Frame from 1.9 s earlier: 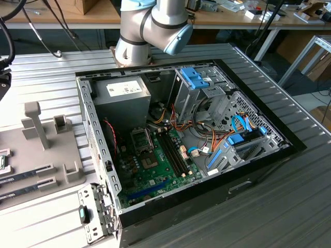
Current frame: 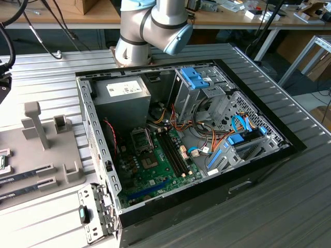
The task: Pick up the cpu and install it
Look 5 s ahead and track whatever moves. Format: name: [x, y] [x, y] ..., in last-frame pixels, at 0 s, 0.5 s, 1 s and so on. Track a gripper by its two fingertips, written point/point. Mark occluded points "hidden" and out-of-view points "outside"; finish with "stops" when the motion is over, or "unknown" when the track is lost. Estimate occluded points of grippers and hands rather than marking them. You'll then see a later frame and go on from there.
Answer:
gripper: outside outside outside outside outside outside outside outside [2, 119]/outside [3, 121]/outside [4, 122]/outside

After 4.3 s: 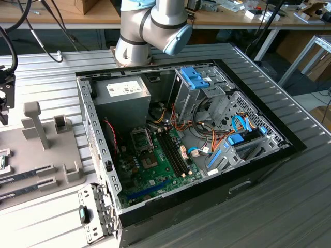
gripper: [3, 120]/outside [4, 121]/outside [4, 122]/outside [5, 123]/outside [5, 124]/outside [6, 125]/outside [6, 125]/outside stops

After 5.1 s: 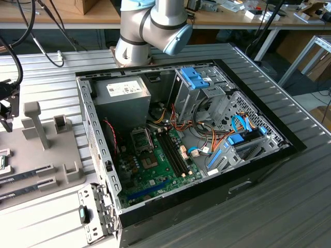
gripper: [7, 128]/outside [8, 128]/outside [8, 129]/outside [8, 129]/outside [9, 130]/outside [9, 131]/outside [10, 131]/outside [10, 132]/outside stops

